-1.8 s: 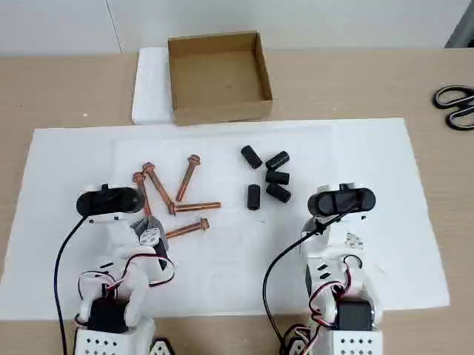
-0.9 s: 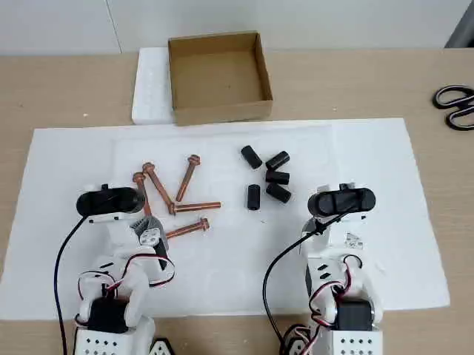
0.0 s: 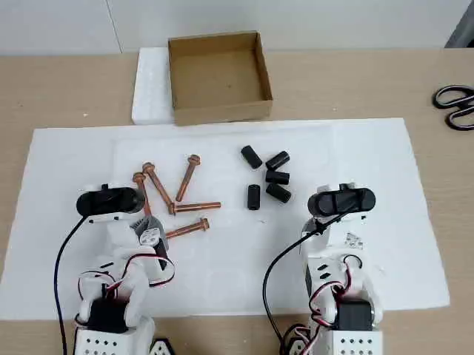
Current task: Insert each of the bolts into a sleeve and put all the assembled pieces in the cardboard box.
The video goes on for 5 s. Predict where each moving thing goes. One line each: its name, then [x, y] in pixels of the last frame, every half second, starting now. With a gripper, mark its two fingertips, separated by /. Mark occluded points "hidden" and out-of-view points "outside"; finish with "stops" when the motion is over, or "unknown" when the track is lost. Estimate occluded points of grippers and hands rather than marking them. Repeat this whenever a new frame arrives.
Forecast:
left gripper: [145, 220]/[151, 218] [145, 220]/[151, 218] [145, 220]/[151, 218] [150, 217]/[156, 216] [142, 193]/[148, 192] [137, 162]/[144, 162] [144, 155]/[150, 155] [151, 160]/[158, 160] [154, 169]/[161, 169] [157, 178]/[164, 178] [158, 180]/[164, 180]
right gripper: [312, 220]/[318, 220] [305, 220]/[311, 220] [303, 220]/[309, 220] [302, 220]/[308, 220] [321, 205]/[327, 205] [330, 182]/[337, 183] [306, 174]/[315, 173] [270, 174]/[281, 170] [262, 159]/[279, 154] [256, 152]/[276, 147] [243, 155]/[263, 149]

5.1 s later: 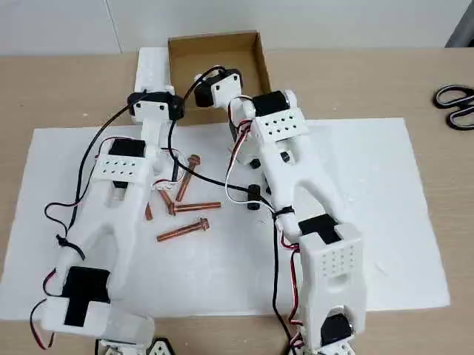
black sleeve: [251, 157] [251, 157] [251, 157] [251, 157] [252, 157] hidden [294, 163] [305, 166] [320, 172] [321, 188] [321, 195]
left gripper: [158, 180]/[164, 180] [158, 182]/[165, 183] [159, 183]/[165, 183] [159, 185]/[166, 186] [160, 188]/[167, 189] [159, 184]/[165, 185] [155, 168]/[162, 169] [158, 158]/[172, 159] [167, 155]/[189, 157] [181, 156]/[203, 160] [179, 163]/[201, 167]
right gripper: [240, 156]/[260, 149] [242, 160]/[262, 152] [243, 161]/[260, 154] [245, 161]/[258, 154] [246, 160]/[259, 154] [251, 151]/[264, 146] [275, 157]/[288, 154] [298, 163]/[311, 162] [313, 170]/[327, 169] [313, 186]/[327, 184] [313, 192]/[327, 190]

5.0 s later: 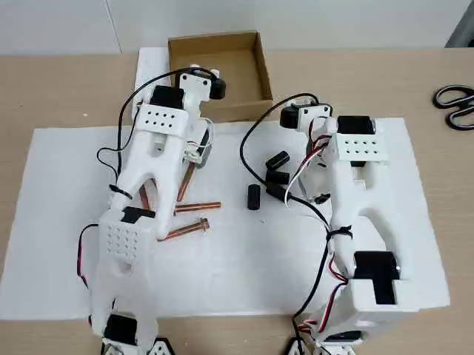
black sleeve: [321, 195] [321, 195] [321, 195] [321, 195] [320, 194] [319, 190] [318, 186] [305, 187] [285, 192] [264, 197] [243, 203]
copper bolt: [187, 177] [187, 177] [188, 177] [191, 174] [192, 162] [187, 149] [183, 137] [174, 138] [163, 148] [152, 158] [161, 173]
left gripper: [179, 163]/[201, 167] [179, 173]/[200, 178] [182, 168]/[200, 172] [188, 166]/[199, 170] [190, 155]/[200, 158] [183, 140]/[194, 142] [175, 126]/[188, 126] [163, 124]/[176, 121] [147, 130]/[161, 124] [131, 135]/[147, 127] [140, 157]/[156, 148]
right gripper: [313, 192]/[327, 190] [313, 192]/[327, 190] [313, 192]/[327, 190] [313, 192]/[327, 190] [313, 192]/[327, 190] [312, 192]/[326, 189] [311, 191]/[325, 188] [298, 194]/[313, 190] [277, 199]/[292, 194] [256, 204]/[272, 198] [235, 211]/[252, 203]

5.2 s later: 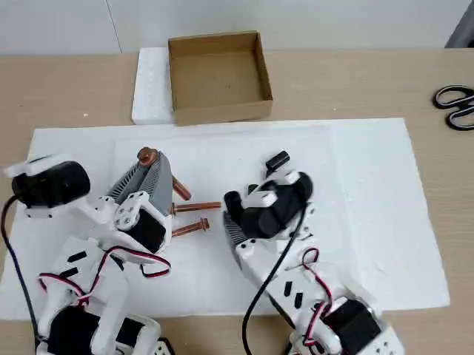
black sleeve: [235, 206] [220, 214] [218, 221] [216, 227] [219, 231] [221, 233] [220, 230] [229, 220] [239, 209] [263, 193] [269, 156]
copper bolt: [166, 175] [192, 184] [196, 191] [201, 199] [209, 211] [216, 221] [219, 225] [228, 219] [240, 211] [264, 195] [269, 158]
left gripper: [144, 162]/[160, 152] [173, 170]/[189, 161] [179, 175]/[195, 167] [186, 182]/[203, 175] [196, 196]/[213, 190] [204, 205]/[223, 201] [202, 195]/[237, 203] [182, 169]/[216, 174] [158, 138]/[187, 137] [147, 127]/[156, 126] [157, 135]/[164, 133]
right gripper: [226, 213]/[243, 206] [211, 223]/[227, 213] [208, 228]/[226, 217] [207, 233]/[225, 221] [211, 237]/[228, 222] [214, 239]/[230, 223] [215, 238]/[230, 224] [223, 228]/[238, 217] [232, 217]/[248, 208] [256, 202]/[271, 195] [261, 163]/[276, 158]

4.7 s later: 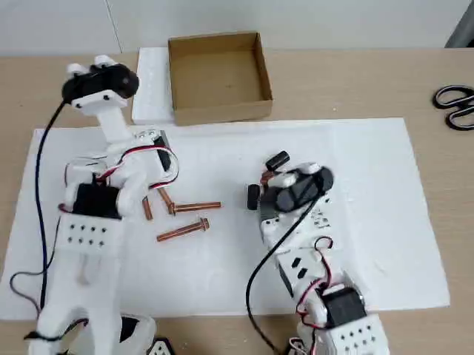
black sleeve: [270, 190] [268, 133] [264, 82] [250, 65] [243, 70] hidden hidden hidden hidden hidden [258, 89]
copper bolt: [270, 192] [268, 135] [264, 85] [251, 69] [244, 72] hidden hidden hidden hidden hidden [259, 94]
left gripper: [155, 135]/[162, 132] [158, 135]/[165, 133] [161, 136]/[168, 134] [161, 138]/[168, 136] [154, 139]/[161, 137] [154, 139]/[161, 137] [154, 139]/[161, 137] [152, 133]/[159, 130] [145, 124]/[153, 121] [140, 142]/[148, 140] [142, 171]/[150, 170]
right gripper: [262, 198]/[277, 192] [261, 139]/[275, 135] [257, 88]/[271, 85] [244, 72]/[257, 69] [237, 76]/[251, 73] [236, 76]/[253, 72] [235, 76]/[257, 71] [243, 78]/[266, 73] [251, 82]/[273, 78] [257, 115]/[279, 111] [262, 160]/[283, 155]

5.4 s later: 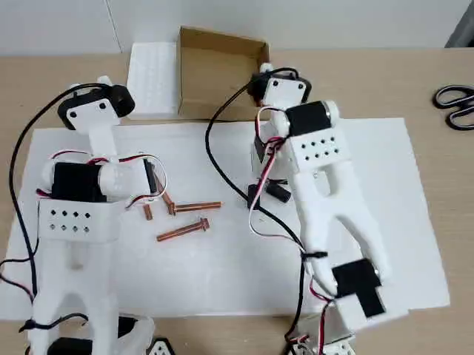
black sleeve: [253, 197] [253, 197] [253, 197] [253, 197] [253, 197] [254, 197] [251, 197] [258, 181] hidden hidden hidden
left gripper: [146, 182]/[153, 180] [146, 182]/[153, 180] [146, 182]/[153, 180] [146, 182]/[153, 180] [146, 182]/[153, 180] [147, 184]/[154, 183] [147, 183]/[155, 181] [143, 169]/[150, 168] [155, 193]/[164, 195] [153, 221]/[162, 228] [147, 234]/[154, 243]
right gripper: [260, 174]/[280, 169] [249, 185]/[270, 179] [240, 194]/[261, 188] [240, 195]/[261, 189] [240, 198]/[261, 193] [247, 197]/[261, 193] [244, 197]/[258, 193] [251, 182]/[265, 177] [305, 186]/[319, 187] [329, 221]/[344, 224] [330, 237]/[345, 241]

